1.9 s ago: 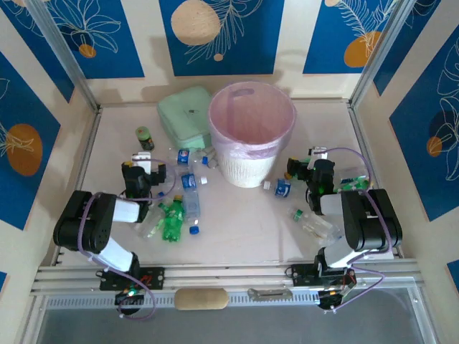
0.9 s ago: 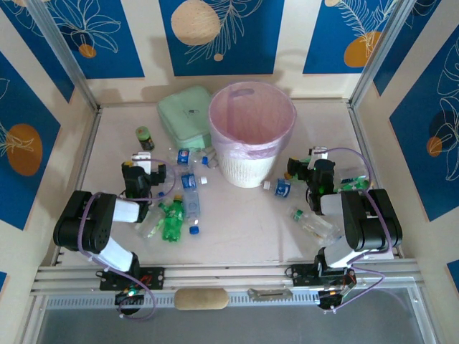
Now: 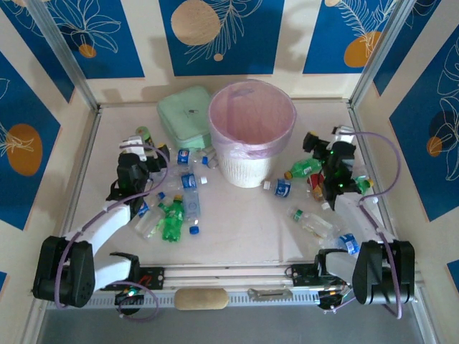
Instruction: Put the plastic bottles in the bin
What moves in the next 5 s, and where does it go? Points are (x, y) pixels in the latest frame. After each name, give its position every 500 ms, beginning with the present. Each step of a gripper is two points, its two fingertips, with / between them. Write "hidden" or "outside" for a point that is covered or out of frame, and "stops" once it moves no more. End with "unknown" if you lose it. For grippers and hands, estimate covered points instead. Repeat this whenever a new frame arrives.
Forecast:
green bottle with yellow cap: (305, 168) (305, 168) (305, 168) (304, 166) (302, 164) (304, 154) (287, 139) (265, 123) (243, 107) (236, 130) (256, 143)
robot's left gripper: (136, 149)/(161, 145) (168, 159)/(191, 157) (167, 162)/(190, 159) (164, 162)/(187, 158) (163, 162)/(186, 158) (160, 164)/(184, 160) (142, 168)/(164, 160) (145, 176)/(165, 166) (144, 179)/(166, 172) (145, 181)/(167, 175) (148, 179)/(170, 172)
robot's right gripper: (313, 135)/(339, 142) (311, 147)/(328, 161) (305, 155)/(320, 170) (301, 148)/(314, 162) (299, 156)/(312, 169) (302, 153)/(311, 162) (316, 114)/(328, 121) (267, 90)/(280, 91) (238, 103)/(251, 102) (235, 105)/(257, 104) (260, 96)/(286, 101)

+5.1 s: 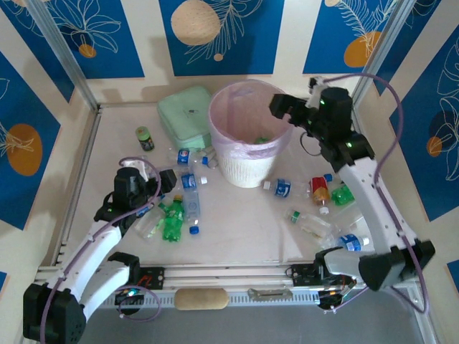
clear bottle with blue cap: (191, 209) (191, 209) (194, 209) (197, 208) (199, 208) (200, 207) (201, 207) (200, 206) (187, 178) (196, 121) (238, 90)
robot's left gripper: (149, 178)/(171, 173) (171, 194)/(193, 193) (180, 208)/(204, 208) (189, 203)/(212, 203) (194, 201)/(215, 202) (188, 203)/(211, 206) (193, 205)/(213, 207) (199, 203)/(212, 205) (179, 174)/(193, 174) (187, 98)/(202, 100) (242, 82)/(254, 87)
robot's right gripper: (275, 99)/(299, 105) (313, 141)/(333, 156) (316, 147)/(332, 165) (315, 146)/(331, 164) (314, 147)/(330, 164) (315, 146)/(330, 164) (316, 146)/(331, 164) (318, 147)/(332, 165) (318, 147)/(332, 166) (316, 149)/(329, 167) (316, 154)/(330, 173)

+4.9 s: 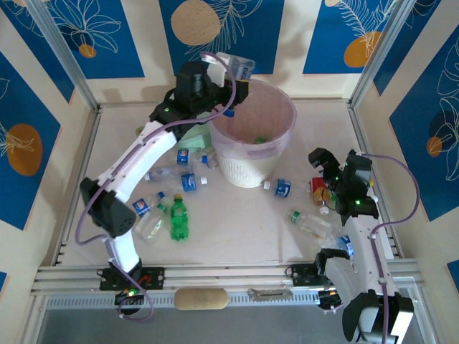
clear bottle with blue cap: (237, 85) (244, 110) (249, 135) hidden hidden hidden hidden hidden hidden hidden hidden
tall clear bottle with white cap: (353, 212) (353, 212) (353, 212) (353, 212) (353, 212) (353, 212) (353, 212) (353, 212) (350, 209) (351, 188) (339, 143)
robot's left gripper: (233, 79)/(246, 83) (246, 107)/(257, 110) (242, 107)/(261, 115) (197, 110)/(223, 119) (169, 155)/(195, 157) (170, 160)/(194, 158) (168, 161)/(193, 158) (167, 160)/(191, 158) (166, 161)/(190, 157) (162, 163)/(186, 159) (160, 169)/(181, 161)
robot's right gripper: (316, 154)/(330, 172) (316, 157)/(331, 175) (316, 158)/(330, 176) (332, 160)/(350, 180) (358, 188)/(372, 213) (357, 197)/(366, 222) (353, 196)/(363, 220) (348, 199)/(358, 222) (350, 207)/(358, 221) (354, 183)/(362, 195) (334, 135)/(343, 144)

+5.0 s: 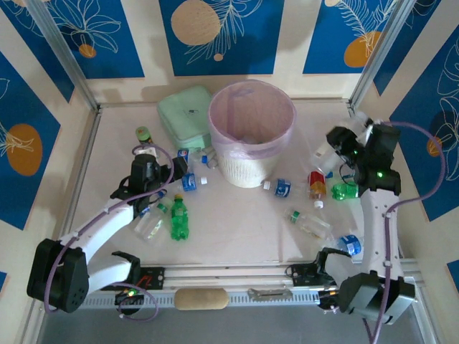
tall clear bottle with white cap: (339, 143) (290, 87) (255, 87) (246, 107) (248, 142) stops
green bottle with yellow cap: (179, 218) (179, 218) (179, 218) (179, 218) (179, 218) (179, 218) (179, 218) (179, 218) (181, 216) (183, 214) (184, 197)
robot's left gripper: (160, 169)/(181, 161) (161, 169)/(182, 161) (161, 174)/(181, 167) (161, 176)/(181, 169) (161, 177)/(181, 170) (159, 183)/(179, 175) (164, 203)/(187, 199) (170, 218)/(194, 217) (173, 218)/(194, 218) (178, 214)/(191, 215) (178, 200)/(192, 200)
robot's right gripper: (333, 133)/(342, 143) (281, 82)/(292, 85) (246, 85)/(258, 84) (237, 104)/(252, 101) (233, 107)/(258, 103) (245, 108)/(271, 104) (265, 133)/(289, 133) (274, 137)/(297, 141) (275, 136)/(297, 140) (276, 135)/(298, 140) (280, 136)/(301, 141)

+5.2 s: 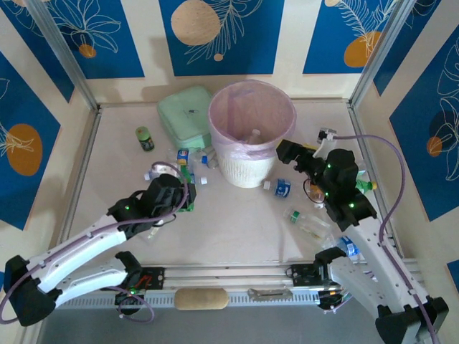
green bottle with yellow cap: (184, 187) (209, 130) (247, 98) (259, 113) (258, 142) (265, 143) stops
clear bottle with blue label: (344, 244) (344, 244) (344, 244) (344, 244) (344, 244) (344, 244) (344, 244) (343, 243) (341, 240) (338, 235) (334, 230)
clear bottle with green neck band: (311, 223) (311, 223) (311, 223) (311, 223) (311, 223) (311, 223) (311, 223) (311, 223) (310, 222) (308, 220) (300, 213)
robot's left gripper: (178, 187)/(191, 187) (201, 129)/(216, 132) (241, 92)/(255, 98) (253, 105)/(265, 111) (249, 104)/(271, 114) (210, 120)/(235, 132) (183, 161)/(208, 167) (182, 160)/(206, 165) stops
robot's right gripper: (283, 140)/(304, 145) (295, 153)/(316, 162) (299, 154)/(320, 165) (304, 156)/(325, 168) (312, 160)/(333, 174) (335, 184)/(355, 206) (338, 209)/(351, 236) (345, 221)/(352, 248) (347, 224)/(351, 250) (343, 222)/(348, 246) (337, 222)/(344, 243)

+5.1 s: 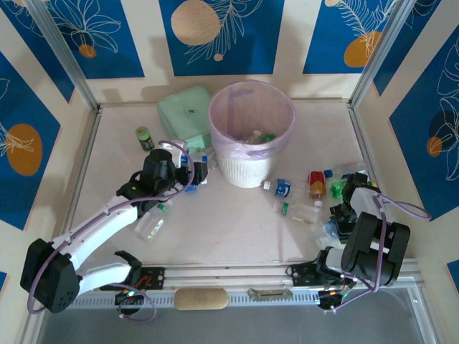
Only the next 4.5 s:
clear bottle with blue label: (333, 229) (336, 220) (336, 185) (316, 121) (289, 99) (265, 108) (242, 116) (238, 128) (238, 140) (240, 147)
robot's left gripper: (179, 160)/(203, 163) (177, 159)/(201, 163) (172, 161)/(196, 162) (162, 169)/(183, 162) (157, 169)/(178, 162) (151, 173)/(172, 165) (151, 175)/(172, 166) (153, 174)/(173, 165) (146, 194)/(168, 185) (141, 215)/(164, 205)
robot's right gripper: (337, 222)/(344, 240) (341, 212)/(349, 228) (343, 175)/(354, 191) (314, 97)/(328, 108) (257, 61)/(272, 66) (227, 90)/(242, 92) (225, 101)/(243, 102) (222, 99)/(246, 100) (232, 118)/(257, 115) (252, 134)/(277, 134)

